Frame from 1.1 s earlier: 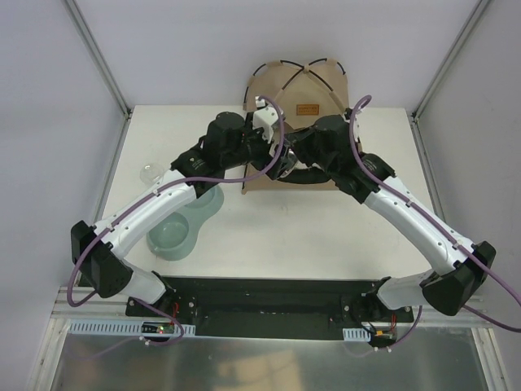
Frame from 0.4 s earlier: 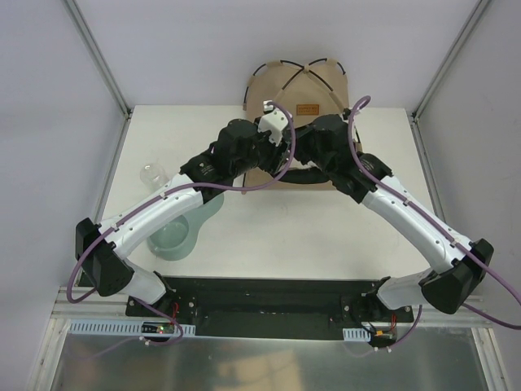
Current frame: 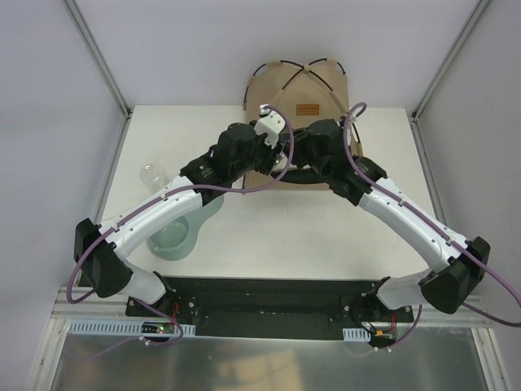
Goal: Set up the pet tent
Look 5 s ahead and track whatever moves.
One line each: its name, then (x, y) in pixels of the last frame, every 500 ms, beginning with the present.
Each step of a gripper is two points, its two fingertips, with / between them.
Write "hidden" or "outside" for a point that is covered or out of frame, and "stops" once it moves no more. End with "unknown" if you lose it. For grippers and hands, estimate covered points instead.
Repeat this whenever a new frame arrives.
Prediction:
stainless steel pet bowl: (282, 157) (276, 156) (246, 174) (225, 189) (219, 192) (205, 199) (187, 210) (168, 220) (168, 226) stops
robot's left gripper: (267, 144)/(278, 152) (262, 146)/(272, 154) (233, 165)/(243, 170) (210, 184)/(213, 185) (211, 184)/(215, 185) (172, 179)/(200, 184) (120, 180)/(156, 180) (116, 187)/(152, 187) (112, 192)/(148, 193) (117, 195)/(153, 197) (118, 197)/(153, 198)
robot's right gripper: (278, 137)/(279, 140) (281, 136)/(284, 146) (296, 130)/(309, 145) (241, 183)/(255, 181) (236, 189)/(238, 189) (233, 190)/(233, 190) (187, 225)/(187, 225) (183, 219)/(183, 219) (183, 224)/(190, 223) (187, 225)/(206, 225) (183, 222)/(192, 221)

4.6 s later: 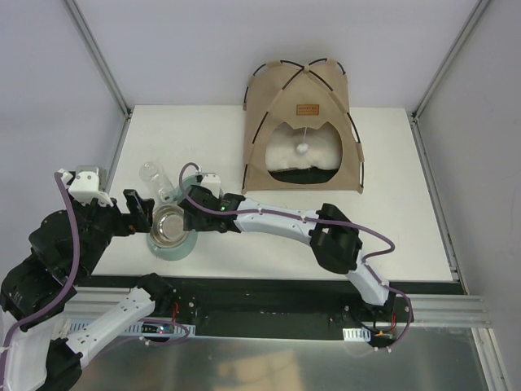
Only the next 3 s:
robot's left gripper: (118, 196)/(153, 198) (117, 199)/(152, 200) (114, 205)/(150, 205) (111, 207)/(148, 206) (90, 218)/(123, 210) (92, 222)/(122, 213) unknown
robot's right gripper: (188, 224)/(205, 224) (183, 221)/(189, 221) (185, 223)/(187, 223) (207, 207)/(236, 209) (330, 195)/(361, 207) (428, 178)/(446, 200) unknown

